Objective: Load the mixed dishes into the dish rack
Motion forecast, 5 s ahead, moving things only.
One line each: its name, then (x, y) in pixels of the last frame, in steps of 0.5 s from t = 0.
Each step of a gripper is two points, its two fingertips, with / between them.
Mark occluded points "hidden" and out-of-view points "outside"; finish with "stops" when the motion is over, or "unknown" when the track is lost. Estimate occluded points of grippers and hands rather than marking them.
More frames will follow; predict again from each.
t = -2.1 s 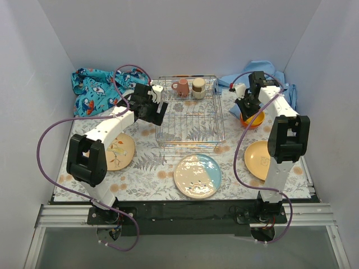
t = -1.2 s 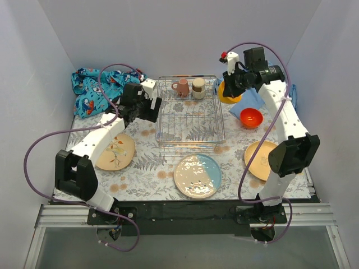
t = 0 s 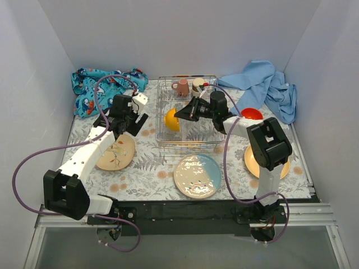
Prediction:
yellow bowl: (172, 120) (173, 121) (189, 126) (192, 126) stops
red-orange bowl: (251, 118) (251, 118) (251, 118) (251, 118) (251, 118) (252, 118) (254, 111) (236, 86) (194, 100) (181, 108) (168, 116)
robot's left gripper: (118, 117)/(134, 127) (118, 117)/(135, 127) (119, 118)/(136, 128) (120, 116)/(138, 126) (119, 116)/(138, 126) (116, 115)/(135, 124) (116, 114)/(135, 123) (117, 115)/(136, 124) (105, 111)/(125, 119) (95, 109)/(116, 115) (100, 108)/(121, 114)
robot's right gripper: (175, 114)/(175, 114) (177, 116)/(177, 116) (201, 114)/(205, 116) (232, 95)/(237, 91) (240, 117)/(244, 114) (241, 122)/(245, 121) (247, 117)/(247, 117) (230, 80)/(230, 80) (185, 100)/(185, 100) (168, 108)/(168, 108) (166, 113)/(166, 113)

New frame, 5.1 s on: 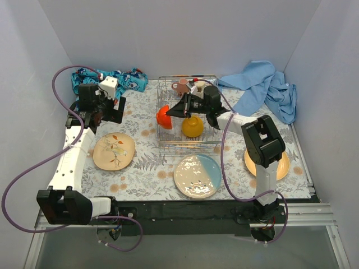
yellow bowl: (192, 126) (192, 126) (192, 126) (192, 126) (192, 126) (193, 126) (196, 125) (197, 125) (204, 123) stops
red-orange bowl: (164, 118) (168, 119) (170, 120) (169, 121) (167, 124) (175, 123) (179, 124) (179, 124) (182, 126) stops
robot's left gripper: (100, 108)/(121, 114) (104, 108)/(124, 114) (104, 106)/(124, 111) (104, 105)/(124, 111) (104, 106)/(124, 111) (104, 109)/(124, 114) (106, 112)/(125, 116) (104, 112)/(125, 116) (105, 113)/(125, 117) (107, 118)/(127, 122) (109, 140)/(126, 148)
robot's right gripper: (167, 113)/(167, 113) (171, 114)/(171, 114) (173, 115)/(173, 115) (170, 117)/(170, 117) (168, 119)/(168, 119) (180, 115)/(185, 119) (185, 112)/(196, 113) (187, 117)/(199, 116) (193, 118)/(206, 115) (191, 90)/(200, 88) (224, 102)/(237, 99)

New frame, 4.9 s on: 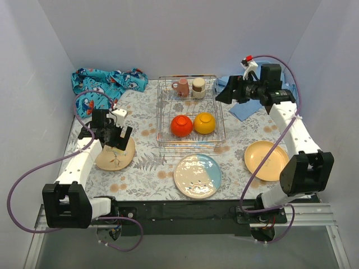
beige bird-pattern plate: (114, 151) (114, 151) (114, 151) (114, 152) (114, 152) (115, 152) (125, 157) (129, 155) (133, 157) (136, 150) (134, 148)
robot's left gripper: (107, 138)/(126, 145) (109, 142)/(125, 148) (95, 120)/(109, 128) (102, 125)/(111, 133) (105, 110)/(113, 118) (115, 135)/(120, 142) (120, 142)/(120, 143) (120, 136)/(121, 137) (124, 139)/(125, 140) (127, 133)/(128, 134) (126, 130)/(127, 131)
robot's right gripper: (216, 98)/(229, 96) (230, 130)/(243, 125) (228, 120)/(239, 117) (227, 120)/(239, 116) (227, 120)/(238, 117) (227, 121)/(238, 117) (226, 120)/(237, 116) (187, 112)/(192, 101) (148, 133)/(150, 122) (144, 138)/(146, 128) (138, 138)/(139, 134)

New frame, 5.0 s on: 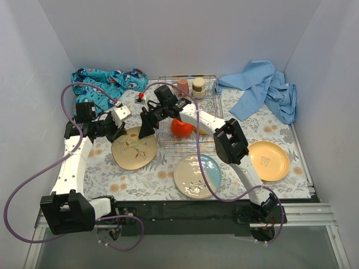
beige bird-pattern plate: (134, 149) (132, 146) (129, 135) (151, 83) (194, 76) hidden hidden hidden hidden hidden (213, 93)
robot's left gripper: (126, 130)/(127, 132) (123, 126)/(125, 127) (97, 82)/(114, 90) (84, 77)/(86, 77) (129, 112)/(130, 112) (144, 121)/(145, 121) (145, 127)/(146, 127) (145, 127)/(146, 127) (145, 128)/(146, 128) (145, 128)/(146, 129) (145, 133)/(153, 139)
robot's right gripper: (138, 138)/(139, 134) (135, 135)/(135, 133) (134, 125)/(135, 123) (156, 78)/(159, 76) (204, 69)/(207, 68) (229, 71)/(232, 70) (223, 72)/(226, 72) (222, 77)/(224, 76) (217, 85)/(219, 84) (212, 82)/(223, 79) (221, 91)/(239, 86)

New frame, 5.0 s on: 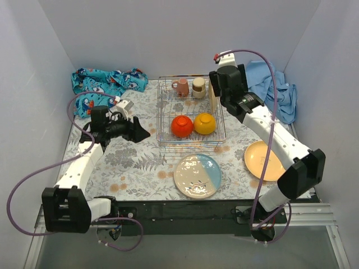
robot's left gripper: (142, 130)/(150, 134) (165, 159)/(168, 165) (168, 166)/(173, 170) (168, 164)/(173, 169) (168, 163)/(173, 167) (173, 164)/(177, 166) (177, 165)/(177, 165) (177, 163)/(178, 164) (182, 157)/(182, 158) (185, 154)/(186, 155) (184, 148)/(187, 153)
robot's right gripper: (222, 85)/(239, 81) (227, 113)/(243, 105) (254, 138)/(268, 133) (262, 137)/(272, 130) (264, 142)/(272, 135) (262, 140)/(270, 133) (241, 141)/(249, 131) (221, 153)/(224, 142) (206, 161)/(206, 150) (200, 156)/(200, 150) (201, 154)/(201, 154)

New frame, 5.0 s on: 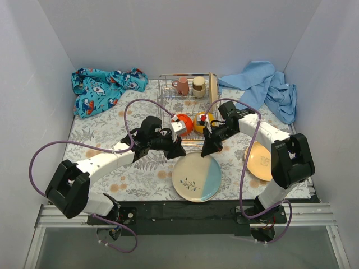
cream and blue plate: (197, 177) (194, 156) (183, 110) (180, 85) (192, 79) (190, 80) (193, 80) (194, 82) (194, 89) (197, 92) hidden
robot's left gripper: (185, 151)/(186, 154) (159, 100)/(161, 102) (143, 108)/(144, 108) (146, 122)/(147, 122) (148, 128)/(148, 128) (148, 132)/(149, 132) (148, 133)/(149, 133) (148, 133)/(149, 133) (148, 134)/(149, 134) (147, 135)/(156, 136) (157, 143)/(167, 147)
robot's right gripper: (201, 154)/(201, 154) (199, 134)/(199, 134) (197, 88)/(197, 88) (191, 76)/(191, 76) (199, 72)/(199, 72) (197, 73)/(197, 73) (199, 73)/(199, 73) (199, 76)/(199, 76) (197, 82)/(197, 82) (197, 84)/(200, 83) (196, 79)/(203, 77)

